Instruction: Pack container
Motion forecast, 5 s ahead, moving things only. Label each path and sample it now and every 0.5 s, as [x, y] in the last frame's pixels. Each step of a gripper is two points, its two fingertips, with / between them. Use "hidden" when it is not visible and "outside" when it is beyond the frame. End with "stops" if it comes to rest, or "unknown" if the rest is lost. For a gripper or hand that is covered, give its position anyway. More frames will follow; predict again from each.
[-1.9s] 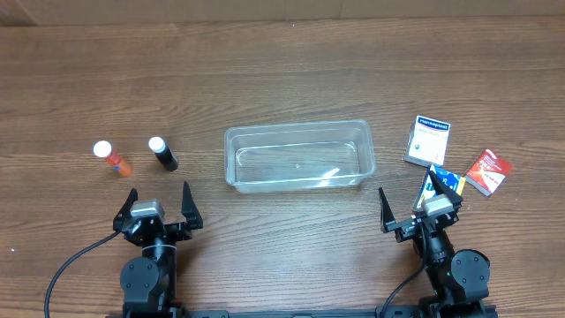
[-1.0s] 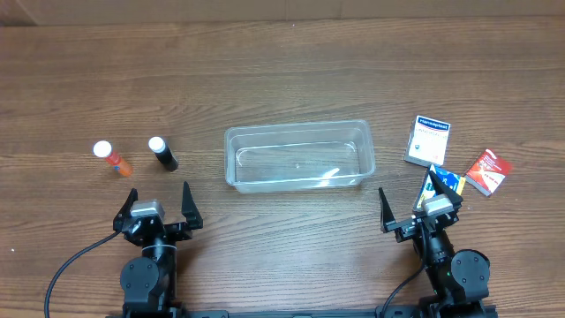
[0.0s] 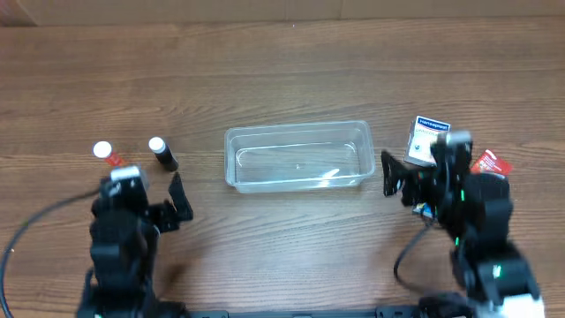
dark bottle with white cap: [163, 155] [163, 155] [163, 155] [163, 155] [173, 158] [210, 155] [246, 151] [242, 155] stops
robot's left gripper: [123, 186]/[177, 176] [133, 167]/[186, 157] [136, 158]/[180, 143] [154, 152]/[173, 143] [164, 153]/[175, 148] [234, 141]/[246, 139] [241, 144]/[252, 143] [230, 149]/[259, 146] [169, 101]/[221, 87] [48, 157]/[93, 121] [89, 172]/[126, 146]
robot's right gripper: [383, 155]/[432, 147] [390, 129]/[440, 128] [398, 128]/[446, 132] stops

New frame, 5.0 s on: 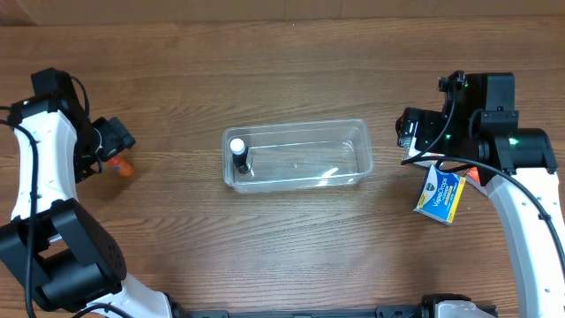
orange tube with white cap: [113, 159] [121, 157] [161, 146] [210, 152] [234, 165] stops
white Hansaplast box: [428, 141] [428, 141] [428, 141] [428, 141] [428, 141] [428, 141] [428, 141] [428, 141] [429, 142] [401, 137] [354, 127]
robot's left gripper: [89, 172]/[126, 146] [102, 161]/[113, 154] [120, 154]/[133, 147] [215, 160]/[229, 157] [231, 162]/[243, 160] [224, 168]/[252, 162] [158, 124]/[211, 109] [88, 143]/[137, 110] stops
robot's right gripper: [398, 128]/[446, 132] [398, 128]/[446, 132] [398, 128]/[446, 132] [398, 128]/[446, 132] [398, 128]/[446, 132] [398, 128]/[446, 132] [425, 113]/[476, 126] [423, 124]/[467, 137] [410, 145]/[446, 155] [417, 132]/[446, 139] [340, 135]/[372, 132]

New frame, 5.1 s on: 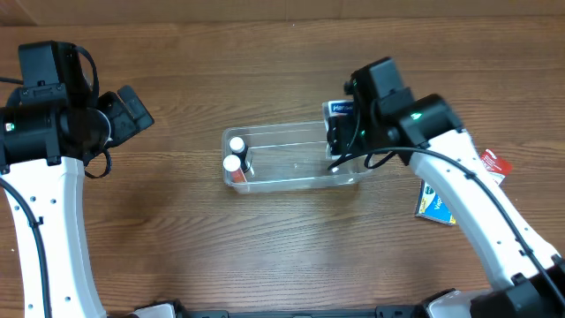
white Hansaplast box: [344, 125] [340, 147] [338, 155] stops
blue and yellow VapoDrops box: [439, 196] [439, 196] [439, 196] [439, 196] [439, 196] [439, 196] [455, 199] [451, 199] [433, 196] [427, 195] [421, 194]
robot's right gripper: [331, 143]/[362, 139] [329, 161]/[359, 156] [326, 156]/[368, 150] [448, 128]/[504, 147] [426, 181]/[474, 195] [416, 192]/[461, 201] [415, 196]/[459, 204] [414, 197]/[457, 205] [404, 182]/[446, 189] [404, 184]/[448, 191] [402, 189]/[444, 195]

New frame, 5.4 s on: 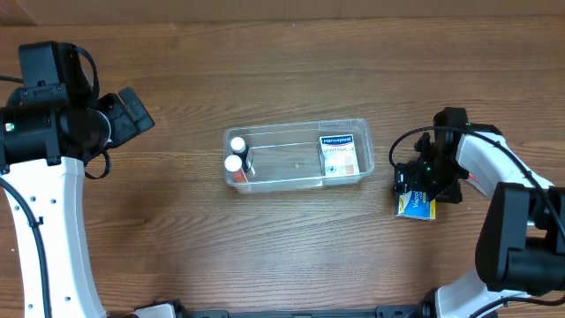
blue and yellow VapoDrops box: [417, 193] [414, 195] [425, 118] [316, 128] [306, 156] stops
red and white box: [488, 172] [488, 172] [488, 172] [488, 172] [488, 172] [488, 172] [488, 172] [488, 172] [488, 172] [486, 171] [471, 147]
robot's right gripper: [395, 196]/[435, 200] [400, 198]/[431, 202] [408, 121]/[444, 124] [295, 135]/[327, 129] [292, 157]/[320, 152] [289, 159]/[329, 152] [471, 86]/[522, 114] [494, 150]/[539, 179] [474, 165]/[516, 189] [474, 168]/[504, 186] [456, 136]/[486, 152]

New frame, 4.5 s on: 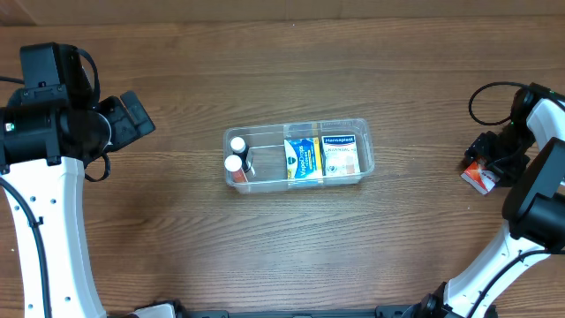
red and white box: [486, 171] [471, 147] [399, 143] [351, 144] [344, 148] stops
robot's left gripper: [92, 148]/[143, 120] [92, 149]/[143, 120] [92, 150]/[144, 122] [92, 151]/[144, 122] [92, 152]/[144, 123] [129, 114]/[185, 106] [128, 110]/[184, 106] [118, 199]/[179, 197] [126, 234]/[184, 231] stops
robot's right gripper: [474, 168]/[504, 186] [456, 136]/[486, 152] [345, 121]/[379, 117] [334, 156]/[365, 152] [328, 148]/[369, 144] [407, 74]/[457, 81] [415, 83]/[466, 90] [412, 163]/[467, 166] [415, 190]/[470, 194] [419, 185]/[475, 189] [401, 192]/[453, 183]

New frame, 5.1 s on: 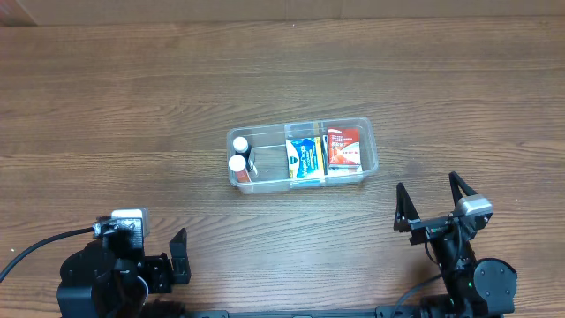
robot's left gripper: [126, 235]/[184, 231] [126, 234]/[184, 231] [126, 234]/[184, 231] [126, 234]/[184, 231] [123, 232]/[182, 228] [134, 189]/[186, 186] [141, 189]/[191, 187] stops

